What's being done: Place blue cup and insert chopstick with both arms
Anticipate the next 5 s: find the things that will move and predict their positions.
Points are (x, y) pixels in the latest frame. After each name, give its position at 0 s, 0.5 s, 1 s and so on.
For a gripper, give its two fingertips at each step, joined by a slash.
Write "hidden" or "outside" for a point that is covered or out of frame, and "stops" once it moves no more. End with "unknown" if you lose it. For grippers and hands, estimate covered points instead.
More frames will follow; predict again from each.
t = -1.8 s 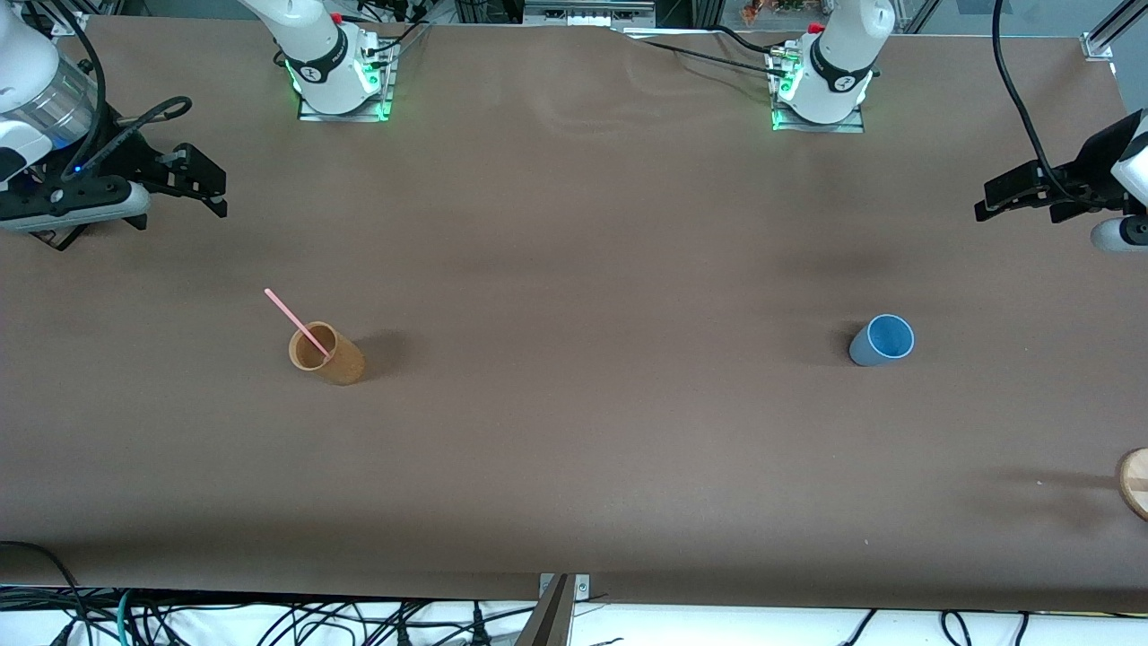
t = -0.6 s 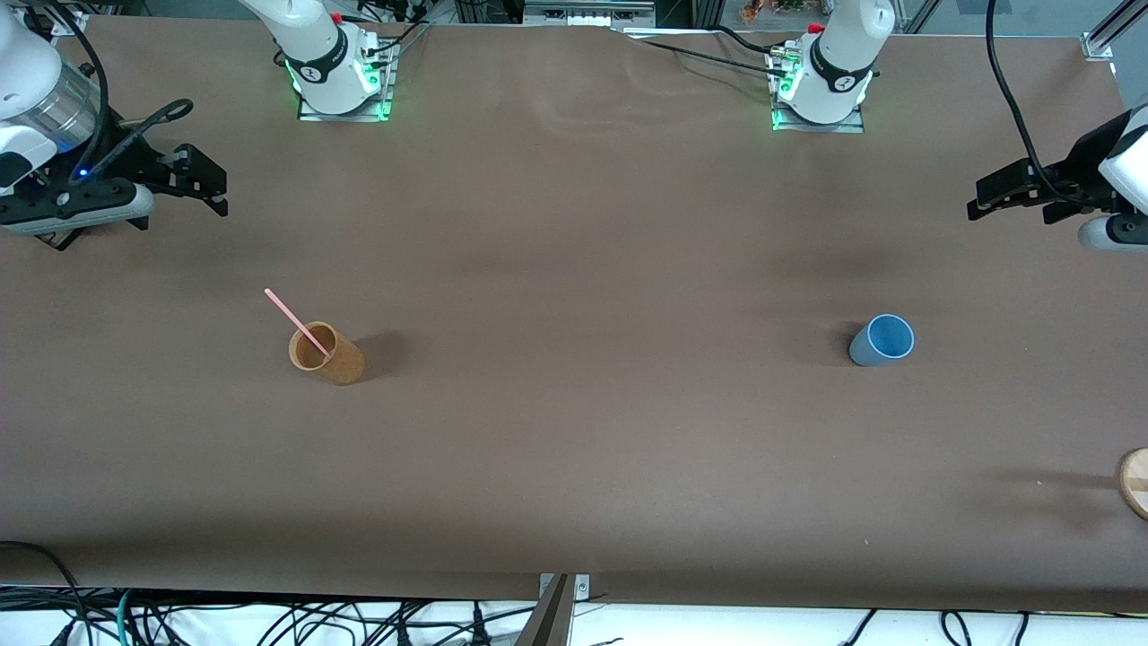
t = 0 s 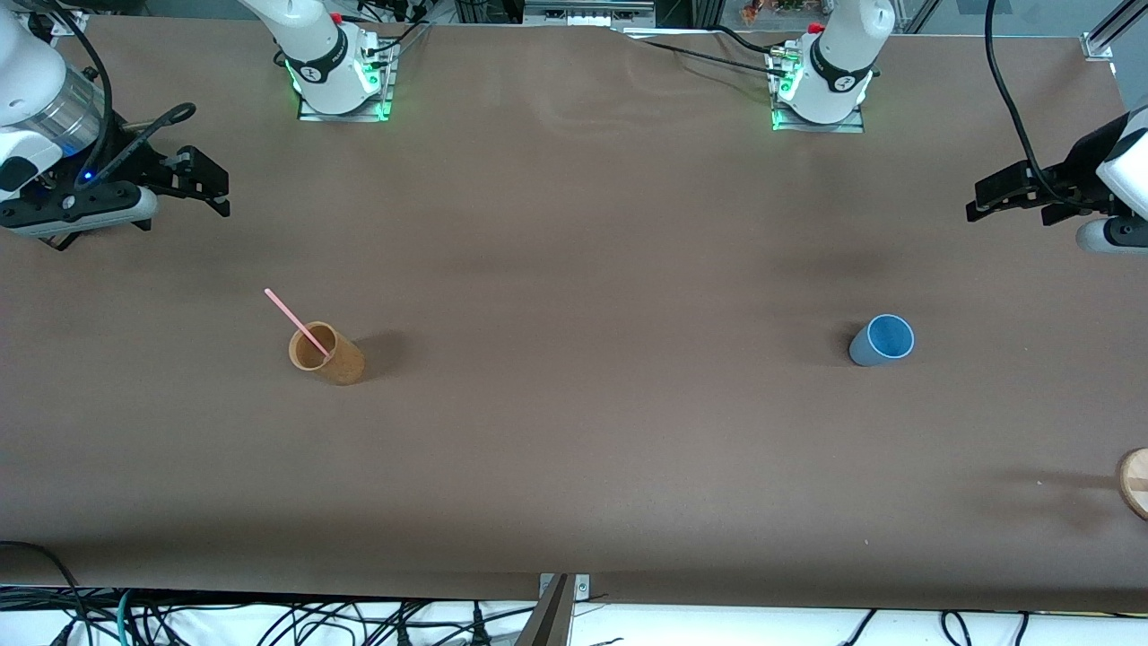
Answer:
robot's left gripper: (970, 213)/(1039, 217) (972, 215)/(1041, 218) (966, 221)/(1034, 224) (934, 253)/(999, 256) (893, 314)/(951, 316) (861, 353)/(913, 353) (846, 352)/(895, 352) (844, 349)/(892, 349) (845, 342)/(894, 342) (840, 331)/(889, 332) (835, 331)/(873, 331)
robot's right gripper: (152, 225)/(224, 212) (155, 225)/(226, 213) (159, 227)/(230, 215) (161, 228)/(231, 215) (179, 237)/(246, 220) (207, 260)/(269, 241) (267, 313)/(317, 285) (280, 331)/(322, 301) (293, 331)/(313, 315) (296, 325)/(300, 322) (278, 319)/(282, 316)

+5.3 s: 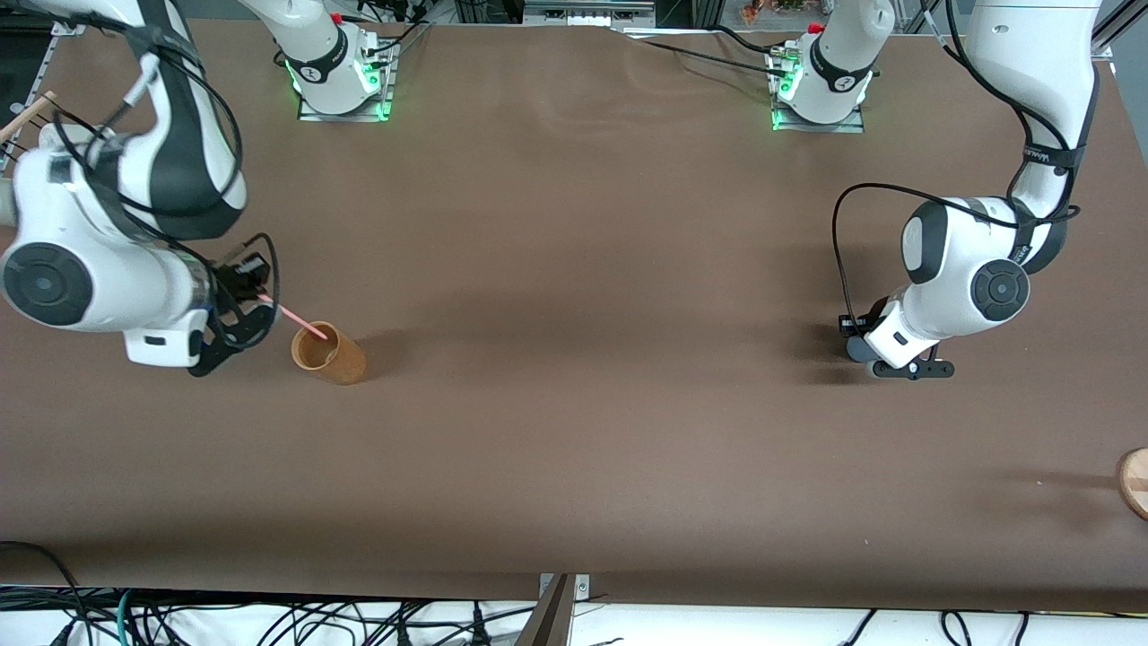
blue cup: (874, 339) (863, 345) hidden hidden hidden hidden (621, 323) stops
pink chopstick: (285, 310) (233, 267) (289, 258) (340, 252) (379, 249) (443, 233) (549, 232) (611, 250) (611, 281) (616, 295) (603, 302)
robot's left gripper: (844, 332)/(861, 332) (839, 342)/(843, 342) (665, 320)/(668, 319) (591, 316)/(593, 315) (593, 336)/(604, 329) (611, 327)/(656, 302) (801, 300)/(862, 284) (984, 254)/(1051, 247) (991, 222)/(1062, 226) (983, 223)/(1053, 229) (984, 226)/(1053, 231)
robot's right gripper: (255, 294)/(260, 291) (199, 247)/(203, 244) (202, 237)/(207, 233) (326, 235)/(331, 233) (375, 244)/(380, 242) (430, 226)/(435, 224) (544, 212)/(549, 211) (604, 225)/(609, 225) (601, 255)/(606, 255) (607, 260)/(616, 260) (565, 281)/(613, 284)

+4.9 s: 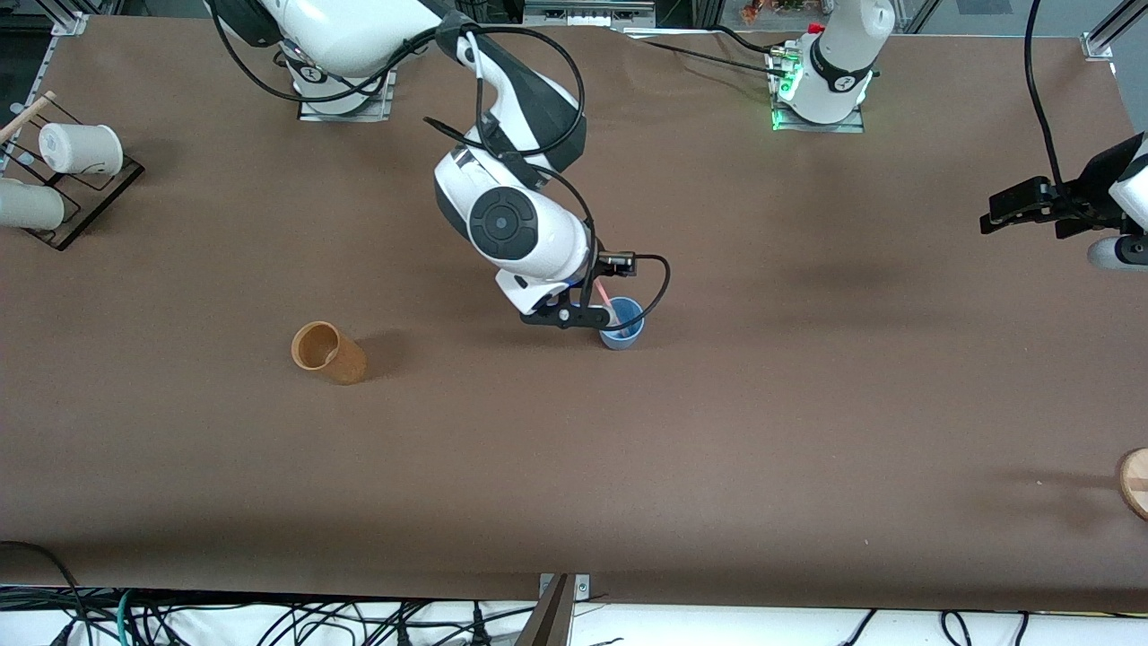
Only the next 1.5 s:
robot's right gripper: (585, 272)/(622, 273) (435, 299)/(496, 300) (294, 257)/(361, 248) (251, 221)/(322, 213)

